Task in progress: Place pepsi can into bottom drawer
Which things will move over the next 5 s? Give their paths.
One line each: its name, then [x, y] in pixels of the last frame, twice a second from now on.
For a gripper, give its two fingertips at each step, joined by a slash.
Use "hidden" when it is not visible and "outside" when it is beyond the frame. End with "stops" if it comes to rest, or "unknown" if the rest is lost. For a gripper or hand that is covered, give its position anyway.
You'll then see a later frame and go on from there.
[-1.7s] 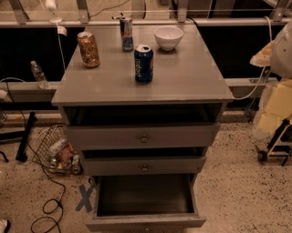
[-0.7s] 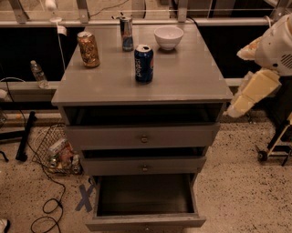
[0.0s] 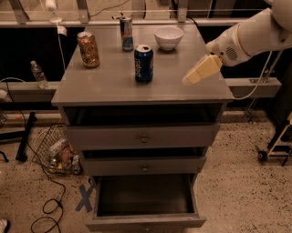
blue pepsi can: [144, 64] [144, 64] [144, 64] [144, 64] [144, 64] [144, 64] [144, 64] [144, 64] [143, 64] [145, 63] [143, 71]
robot gripper: [184, 82]/[206, 46] [181, 81]/[203, 46] [168, 80]/[191, 46] [151, 79]/[174, 47] [142, 77]/[164, 48] [137, 75]/[156, 48] [132, 73]/[148, 48] [132, 73]/[143, 50] [134, 68]/[141, 53] [136, 66]/[143, 51] [134, 74]/[142, 59]

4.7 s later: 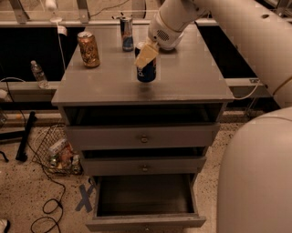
blue pepsi can: [146, 62] [142, 76] [138, 89] [137, 104] [145, 120] [151, 135] [151, 151] [152, 151] [155, 156] [163, 168] [163, 177]
robot gripper: [137, 65]/[144, 50] [133, 79]/[141, 63] [129, 93]/[137, 76] [129, 107]/[137, 90] [135, 123]/[143, 107] [140, 139]/[148, 123] [141, 155]/[149, 139] [141, 155]/[149, 138] [143, 159]/[151, 144] [151, 170]/[159, 157] [153, 177]/[160, 165]

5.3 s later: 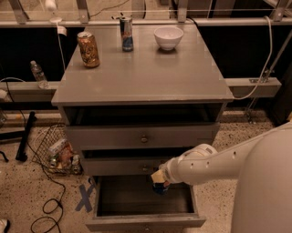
robot gripper: [152, 179]/[158, 168] [153, 179]/[159, 169] [151, 182]/[158, 172] [149, 186]/[156, 175] [149, 187]/[156, 177] [148, 192]/[155, 181] [148, 197]/[154, 186] [146, 201]/[152, 190] [141, 204]/[147, 193] [136, 206]/[142, 195] [134, 206]/[140, 195]

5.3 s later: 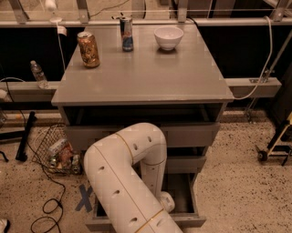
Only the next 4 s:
robot gripper: [133, 205]/[138, 194] [133, 205]/[138, 192] [133, 207]/[138, 189] [132, 209]/[139, 187] [133, 209]/[139, 186] [133, 208]/[141, 186] [133, 204]/[147, 185] [141, 195]/[161, 182] [149, 190]/[171, 178]

